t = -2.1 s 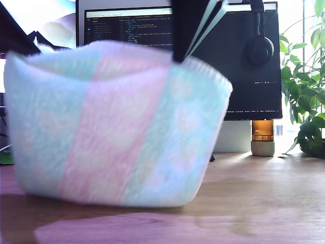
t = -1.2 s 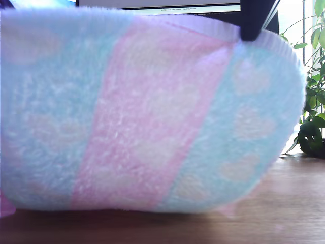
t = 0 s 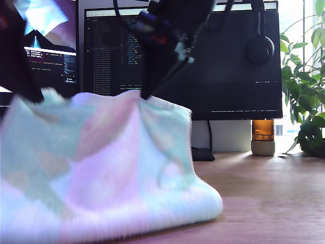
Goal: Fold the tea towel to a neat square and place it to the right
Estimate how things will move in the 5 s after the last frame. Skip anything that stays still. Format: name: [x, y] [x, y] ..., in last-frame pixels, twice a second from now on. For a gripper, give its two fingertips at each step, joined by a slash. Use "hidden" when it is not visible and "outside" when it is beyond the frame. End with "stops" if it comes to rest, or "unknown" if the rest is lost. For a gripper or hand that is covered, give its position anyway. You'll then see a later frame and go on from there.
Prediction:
pastel striped tea towel: [96, 170] [96, 176] [95, 181] [94, 186] [94, 191] [93, 196] stops
left gripper: [40, 103]/[44, 100] [37, 123]/[41, 120] [35, 143]/[39, 140] [32, 162]/[37, 159] [32, 170]/[36, 168] [34, 174]/[36, 172] [29, 174]/[32, 171] [21, 174]/[24, 170] [22, 150]/[26, 148] [31, 116]/[34, 114] [42, 107]/[44, 105]
right gripper: [142, 98]/[146, 99] [134, 109]/[138, 111] [126, 121]/[130, 123] [119, 132]/[122, 135] [115, 146]/[118, 149] [111, 145]/[113, 149] [113, 157]/[116, 161] [116, 171]/[119, 174] [129, 172]/[132, 175] [146, 157]/[148, 159] [155, 146]/[158, 149]

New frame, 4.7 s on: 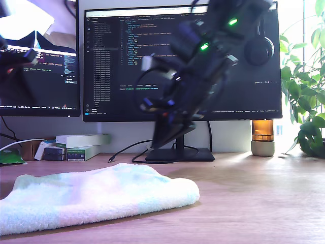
pastel striped tea towel: [91, 197] [91, 197] [91, 197] [91, 197] [91, 197] [91, 197] [91, 197] [91, 197] [90, 196] [87, 190] [86, 183]
left gripper: [34, 103]/[36, 101] [47, 110]/[49, 107] [61, 117]/[63, 113] [74, 124]/[76, 119] [88, 145]/[90, 140] [101, 166]/[103, 161] [115, 188]/[117, 181] [116, 185]/[118, 179] [102, 166]/[105, 161] [76, 175]/[79, 170] [67, 196]/[72, 189]
right gripper: [152, 147]/[154, 149] [157, 146]/[160, 149] [162, 144]/[165, 148] [167, 143]/[170, 147] [165, 156]/[170, 167] [163, 169]/[170, 187] [161, 182]/[170, 206] [167, 190]/[167, 206] [165, 185]/[164, 197] [152, 156]/[151, 165] [143, 137]/[142, 146]

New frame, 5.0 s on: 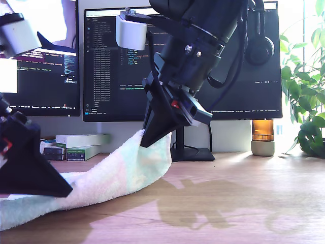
pastel striped tea towel: [86, 183] [86, 181] [86, 175] [88, 175] [96, 178] [105, 182] [109, 187] [100, 179] [90, 185] [89, 202] [91, 205]
left gripper: [67, 196]/[73, 189] [62, 196]/[68, 189] [55, 203]/[61, 197] [40, 211]/[47, 205] [48, 200]/[57, 191] [68, 180]/[78, 170] [78, 164]/[89, 155] [67, 145]/[75, 138] [39, 158]/[48, 152] [37, 196]/[42, 193] [41, 208]/[45, 206]
right gripper: [143, 137]/[142, 146] [142, 133]/[142, 142] [140, 123]/[140, 132] [141, 122]/[142, 131] [166, 131]/[167, 139] [198, 142]/[202, 150] [216, 150]/[220, 157] [184, 138]/[186, 144] [156, 145]/[158, 151] [151, 167]/[153, 173] [142, 165]/[144, 170]

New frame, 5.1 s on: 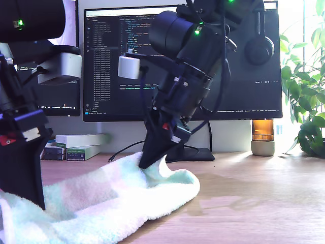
pastel striped tea towel: [91, 206] [91, 206] [88, 205] [85, 202] [82, 196] [84, 200] [85, 204] [85, 204] [85, 204] [86, 205] [94, 206]
left gripper: [42, 211]/[46, 208] [41, 209]/[45, 207] [38, 205]/[42, 202] [36, 194]/[41, 192] [39, 172]/[45, 169] [35, 182]/[42, 178] [30, 192]/[38, 188] [48, 168]/[55, 163] [40, 188]/[47, 183] [24, 222]/[29, 219] [54, 220]/[59, 217]
right gripper: [140, 164]/[142, 169] [126, 152]/[129, 156] [118, 151]/[121, 156] [112, 150]/[114, 156] [116, 153]/[118, 160] [122, 160]/[125, 166] [128, 166]/[131, 172] [129, 167]/[133, 172] [141, 167]/[145, 171] [144, 177]/[149, 180] [159, 183]/[165, 186]

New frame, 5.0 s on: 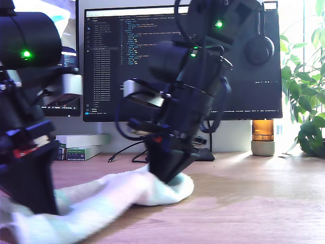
pastel striped tea towel: [94, 206] [129, 204] [135, 204] stops
left gripper: [54, 220]/[59, 217] [85, 220]/[90, 217] [123, 223]/[129, 218] [126, 199]/[130, 196] [126, 158]/[129, 155] [119, 120]/[122, 118] [117, 120]/[119, 117] [117, 145]/[120, 140] [121, 179]/[124, 176] [118, 185]/[122, 179] [124, 181]/[127, 176]
right gripper: [159, 183]/[165, 186] [176, 181]/[180, 184] [148, 177]/[152, 179] [151, 164]/[154, 167] [156, 112]/[158, 115] [175, 63]/[178, 65] [205, 51]/[208, 55] [241, 64]/[243, 69] [228, 104]/[231, 108] [201, 142]/[205, 147] [197, 139]/[202, 147]

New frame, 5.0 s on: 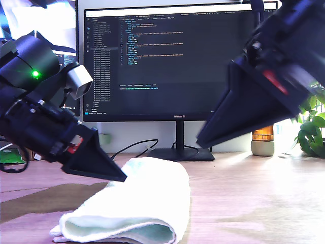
pastel striped tea towel: [136, 204] [136, 204] [136, 204] [134, 204] [131, 207] [129, 210] [122, 198] [138, 200] [155, 189] [164, 180] [164, 199]
left gripper: [124, 181]/[127, 176] [116, 193]/[127, 189] [117, 192]/[128, 188] [117, 192]/[128, 188] [122, 191]/[131, 188] [128, 191]/[134, 188] [132, 193]/[136, 190] [131, 200]/[136, 196] [130, 207]/[136, 203] [130, 211]/[136, 206] [130, 211]/[136, 207]
right gripper: [197, 139]/[202, 147] [180, 199]/[209, 230] [162, 209]/[191, 243] [158, 214]/[172, 236] [157, 217]/[168, 237] [157, 219]/[167, 241] [162, 171]/[166, 193] [179, 169]/[177, 191] [186, 148]/[183, 161] [183, 135]/[185, 142] [170, 173]/[172, 180]

